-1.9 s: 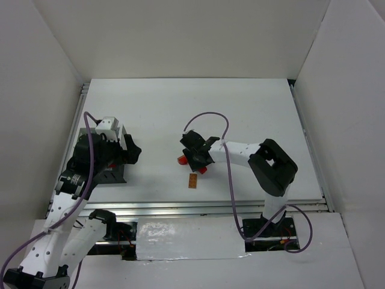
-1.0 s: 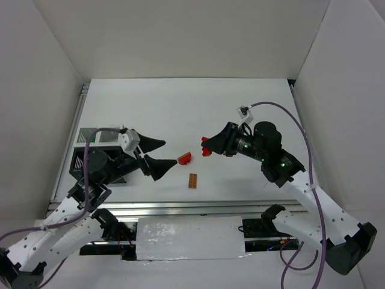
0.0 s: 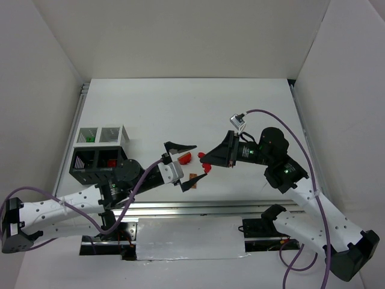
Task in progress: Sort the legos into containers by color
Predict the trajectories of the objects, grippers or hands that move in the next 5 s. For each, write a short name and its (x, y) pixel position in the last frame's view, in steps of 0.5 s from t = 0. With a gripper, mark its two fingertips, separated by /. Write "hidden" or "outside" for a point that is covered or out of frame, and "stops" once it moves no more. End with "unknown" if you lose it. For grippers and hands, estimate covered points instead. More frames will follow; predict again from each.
red lego brick: (205, 163) (204, 162) (203, 159) (202, 159) (202, 159) (185, 142) hidden hidden (111, 164) hidden hidden
robot's left gripper: (196, 147)/(207, 173) (202, 151)/(210, 178) (201, 148)/(210, 176) (202, 146)/(212, 173) (201, 148)/(210, 169) (187, 136)/(201, 151) (89, 141)/(104, 129) (97, 157)/(111, 146) (94, 156)/(112, 141) (143, 141)/(164, 141) (177, 162)/(195, 167)
robot's right gripper: (200, 158)/(201, 159) (199, 157)/(201, 158) (198, 154)/(200, 156) (197, 154)/(198, 155) (196, 154)/(198, 155) (202, 148)/(209, 150) (222, 138)/(235, 141) (216, 145)/(229, 147) (208, 144)/(222, 148) (210, 144)/(226, 151) (221, 146)/(237, 152)

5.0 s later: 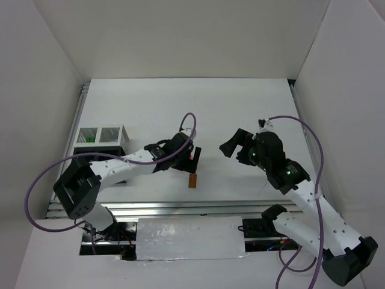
rounded red lego: (185, 159) hidden hidden (185, 159) (185, 159) (185, 159) (185, 159) (186, 161) (191, 166) (196, 157) (198, 157)
small orange-brown lego plate: hidden hidden hidden (183, 155) (183, 155) (183, 155) (183, 155) (185, 158) (188, 165) (192, 157) hidden
robot's left gripper: (177, 162)/(196, 167) (180, 177)/(195, 180) (177, 177)/(186, 178) (98, 150)/(105, 144) (79, 158)/(84, 151) (76, 162)/(88, 145) (107, 148)/(127, 140) (115, 147)/(135, 146) (122, 148)/(141, 148) (172, 162)/(186, 164) (189, 156)/(199, 158)
robot's right gripper: (221, 146)/(237, 152) (221, 147)/(238, 152) (222, 147)/(239, 153) (219, 149)/(236, 154) (216, 151)/(232, 155) (214, 153)/(230, 156) (190, 148)/(209, 153) (182, 152)/(197, 157) (188, 157)/(194, 159) (196, 142)/(202, 144) (196, 146)/(203, 148)

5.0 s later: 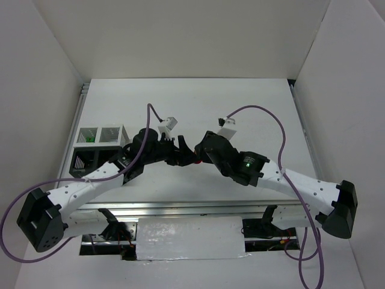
rounded red lego: (198, 157) (200, 158) (198, 159) (195, 163) (196, 163) (196, 164) (203, 167) (209, 155) (209, 155) (208, 155) (192, 155)
small orange-brown lego plate: hidden hidden (197, 155) (193, 159) (194, 159) (195, 158) (176, 147) hidden hidden hidden hidden
robot's left gripper: (188, 156)/(199, 158) (197, 157)/(202, 158) (195, 157)/(198, 161) (193, 162)/(195, 167) (193, 162)/(195, 167) (194, 162)/(196, 167) (175, 147)/(178, 152) (89, 145)/(96, 139) (75, 160)/(82, 153) (77, 162)/(83, 155) (72, 167)/(88, 149)
robot's right gripper: (196, 146)/(203, 148) (198, 147)/(205, 149) (203, 155)/(212, 150) (198, 161)/(200, 154) (200, 161)/(204, 153) (196, 161)/(197, 157) (204, 166)/(205, 161) (207, 153)/(211, 150) (208, 155)/(212, 153) (206, 153)/(210, 151) (193, 154)/(198, 152)

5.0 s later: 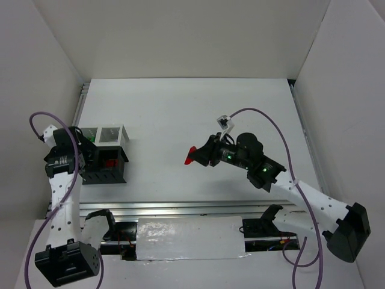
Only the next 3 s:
rounded red lego: (191, 155) (122, 153) (106, 151) (110, 163) stops
robot's left gripper: (72, 166)/(88, 148) (61, 165)/(78, 146) (62, 168)/(78, 148) (63, 167)/(79, 148) (63, 137)/(89, 125) (53, 166)/(81, 157) (45, 175)/(72, 161)
robot's right gripper: (189, 154)/(193, 152) (119, 150)/(126, 148) (101, 149)/(111, 145) (117, 158)/(135, 148) (244, 120)/(265, 119) (293, 148)/(312, 147) (305, 157)/(320, 155)

